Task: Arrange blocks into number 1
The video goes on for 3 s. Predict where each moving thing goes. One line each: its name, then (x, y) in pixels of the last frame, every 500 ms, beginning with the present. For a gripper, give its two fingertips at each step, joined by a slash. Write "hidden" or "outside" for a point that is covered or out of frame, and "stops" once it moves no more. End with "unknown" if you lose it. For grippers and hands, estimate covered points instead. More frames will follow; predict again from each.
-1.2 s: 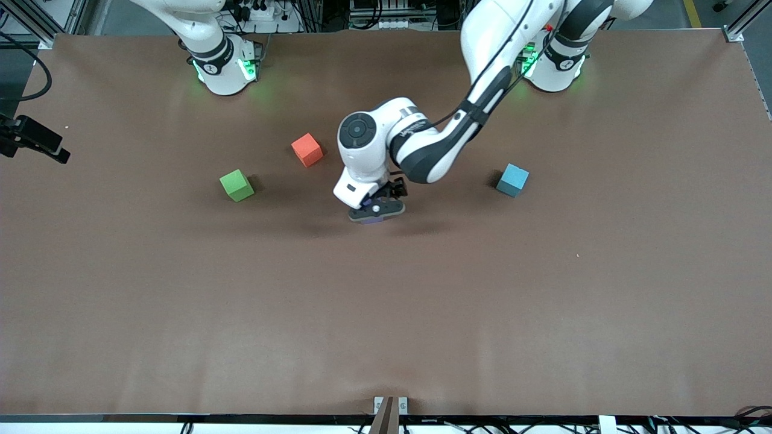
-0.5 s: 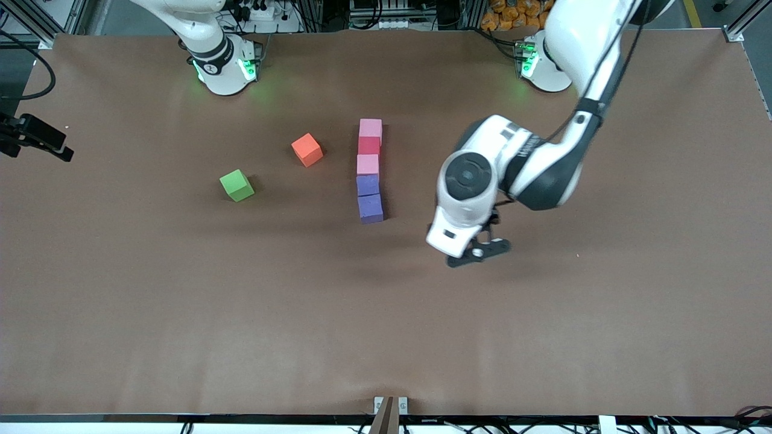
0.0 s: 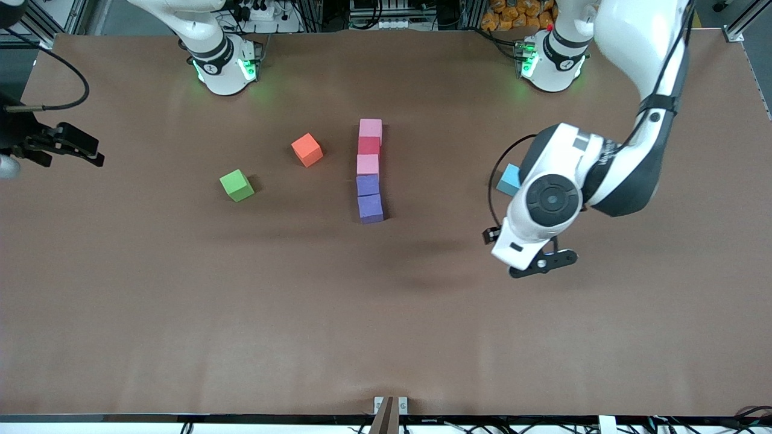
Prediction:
robot's left gripper: (498, 238)/(536, 228) (535, 207)/(576, 201) (570, 180)/(616, 176) (606, 155)/(658, 154) (623, 135)/(676, 137) (634, 138)/(687, 139) (638, 139)/(691, 139)

